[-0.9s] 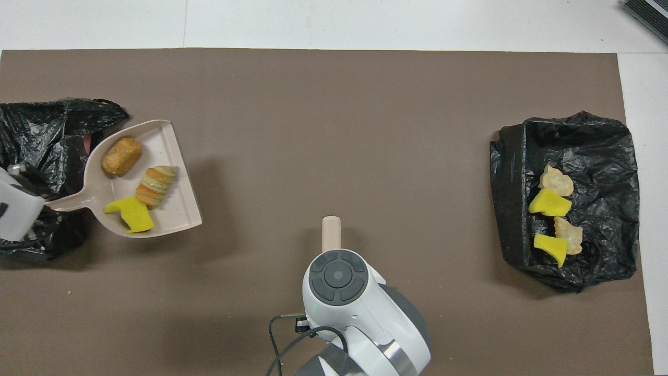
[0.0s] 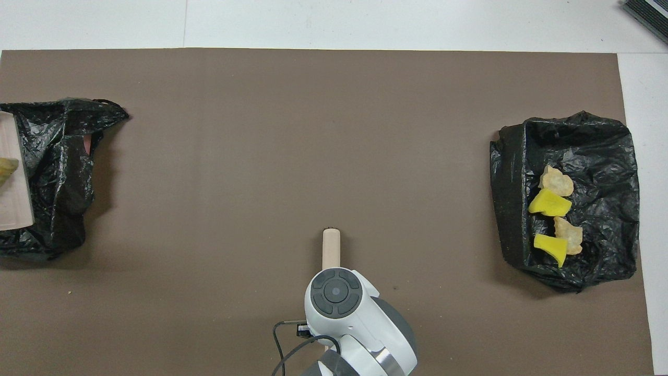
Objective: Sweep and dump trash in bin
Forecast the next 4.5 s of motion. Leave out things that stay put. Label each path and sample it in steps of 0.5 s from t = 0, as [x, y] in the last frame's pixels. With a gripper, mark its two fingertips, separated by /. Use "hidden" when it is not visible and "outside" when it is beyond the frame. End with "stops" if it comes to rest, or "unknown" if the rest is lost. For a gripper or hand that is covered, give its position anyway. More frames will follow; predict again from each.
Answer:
beige dustpan: [6, 172] hidden hidden [40, 178] [137, 148] [228, 128] [288, 125] [310, 124] stops
brown oval bread roll: hidden [1, 163] [24, 131] [26, 129] hidden hidden [26, 129] [26, 129] [26, 129] hidden
small striped croissant: [4, 170] [8, 190] [32, 202] [32, 203] [32, 203] [32, 203] [32, 203] [32, 203] [32, 203] hidden
robot's left gripper: outside outside outside outside [54, 182]/[43, 169] [216, 182]/[203, 176] [303, 177]/[290, 177] [331, 165]/[311, 169] [320, 156]/[281, 161] [207, 157]/[157, 153]
robot's right gripper: [336, 336]/[325, 336] [336, 333]/[322, 333] [354, 305]/[314, 306] [418, 218]/[378, 215] [527, 176]/[481, 177] [644, 184]/[588, 192] [640, 187]/[584, 195] [652, 187]/[594, 193] outside/[615, 192] outside/[614, 192]

